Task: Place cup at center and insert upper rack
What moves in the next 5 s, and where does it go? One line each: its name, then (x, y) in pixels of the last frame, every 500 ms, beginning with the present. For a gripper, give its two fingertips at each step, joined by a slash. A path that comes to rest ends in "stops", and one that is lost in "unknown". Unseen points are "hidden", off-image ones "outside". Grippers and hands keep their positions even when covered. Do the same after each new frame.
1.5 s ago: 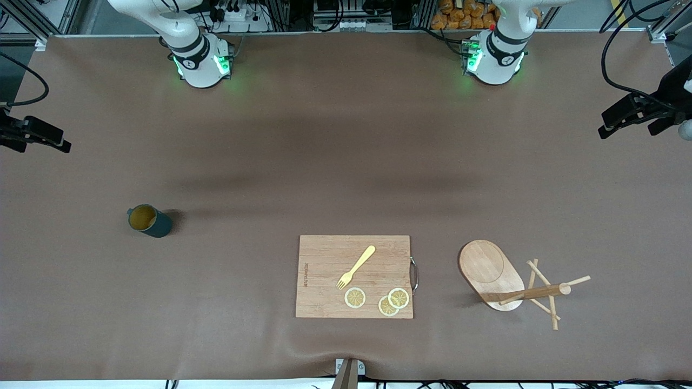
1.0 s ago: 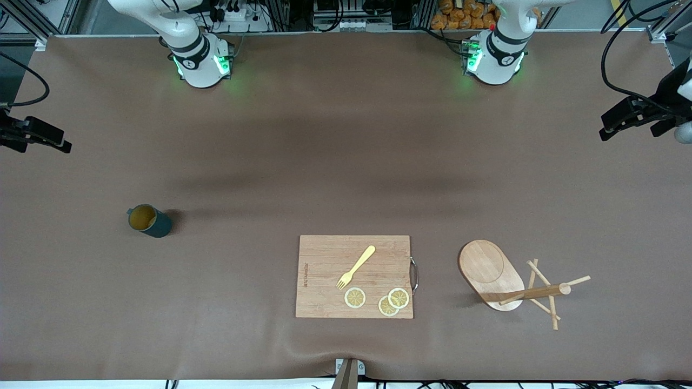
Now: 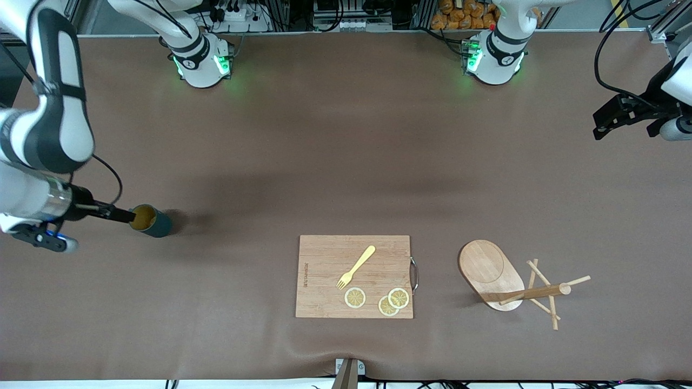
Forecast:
dark teal cup: (149, 220) (149, 220) (149, 220) (149, 220) (151, 218) (165, 207) (224, 172) (304, 149) (338, 147) (345, 150) (348, 150)
robot's right gripper: (101, 208)/(131, 217) (127, 219)/(153, 231) (136, 217)/(161, 229) (147, 220)/(160, 227) (154, 225)/(155, 225) (165, 215)/(167, 216) (233, 172)/(235, 173) (317, 148)/(319, 149) (345, 153)/(346, 154) (350, 156)/(351, 157) (357, 153)/(358, 154)

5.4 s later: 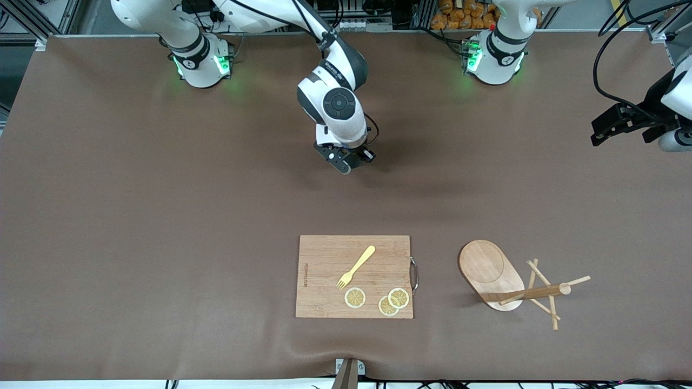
robot's left gripper: (595, 143)/(642, 139) (595, 143)/(642, 139) (587, 141)/(633, 134) (543, 132)/(587, 122) (474, 118)/(514, 104) (422, 115)/(460, 98) (360, 111)/(393, 93) (321, 126)/(346, 106) (312, 135)/(331, 115) (320, 143)/(335, 123) (327, 150)/(339, 129)
robot's right gripper: (354, 150)/(363, 158) (343, 151)/(366, 169) (268, 166)/(298, 179) (193, 176)/(228, 182) (112, 160)/(150, 159) (67, 150)/(106, 149) (51, 144)/(90, 145) (43, 142)/(85, 144) (41, 142)/(84, 144) (47, 143)/(90, 144) (50, 144)/(92, 145)

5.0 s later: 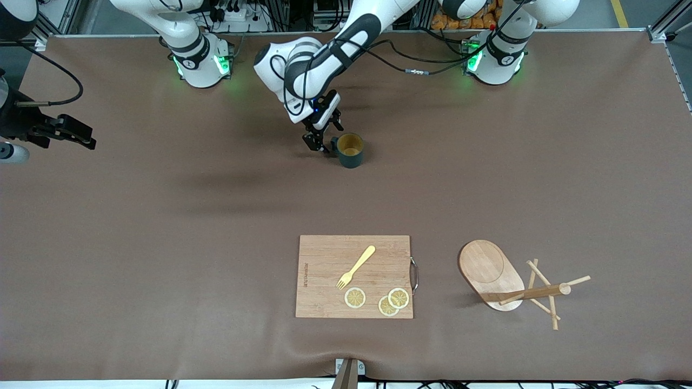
dark teal cup: (348, 150) (348, 150) (348, 150) (350, 151) (353, 151) (356, 152) (382, 170) (438, 200) (478, 227) (483, 244) (497, 250)
robot's left gripper: (327, 150)/(340, 130) (333, 152)/(341, 136) (334, 150)/(339, 139) (332, 146)/(334, 142) (321, 142)/(323, 137) (327, 141)/(329, 134) (361, 157)/(364, 149) (421, 190)/(423, 181) (473, 215)/(475, 207) (484, 233)/(485, 225) (501, 241)/(501, 233)
robot's right gripper: (50, 144)/(92, 145) (51, 146)/(93, 148) (52, 147)/(94, 148) (52, 147)/(94, 149) (52, 147)/(95, 149) (53, 147)/(95, 148) (61, 145)/(104, 145) (65, 142)/(108, 142) (69, 142)/(112, 142) stops

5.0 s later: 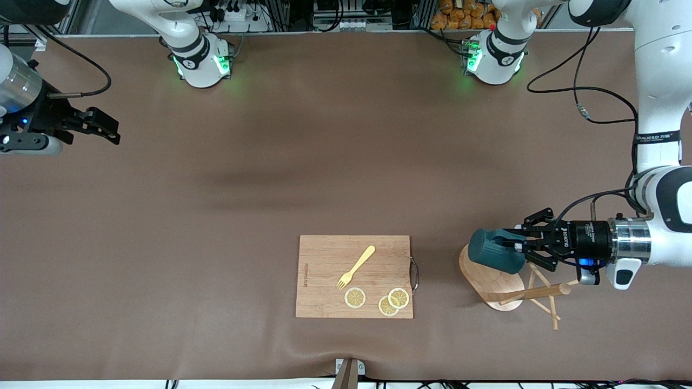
dark teal cup: (497, 251) (506, 253) (513, 251) (516, 254) (520, 254) (520, 254) (524, 257) (529, 260) (529, 263) stops
robot's left gripper: (501, 242)/(501, 234) (512, 245)/(511, 236) (520, 242)/(519, 234) (523, 245)/(522, 237) (530, 243)/(528, 235) (529, 243)/(528, 236) (533, 245)/(531, 238) (540, 249)/(537, 242) (540, 251)/(536, 244) stops

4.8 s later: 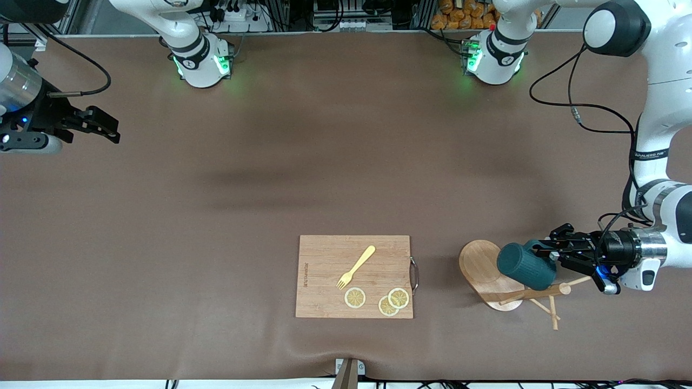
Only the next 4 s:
robot's left gripper: (538, 253)/(535, 246) (537, 255)/(534, 249) (536, 257)/(532, 249) (547, 266)/(533, 240) (589, 260)/(566, 224) (580, 219)/(569, 189) (536, 187)/(559, 172) (549, 167)/(590, 163) (555, 157)/(598, 153)

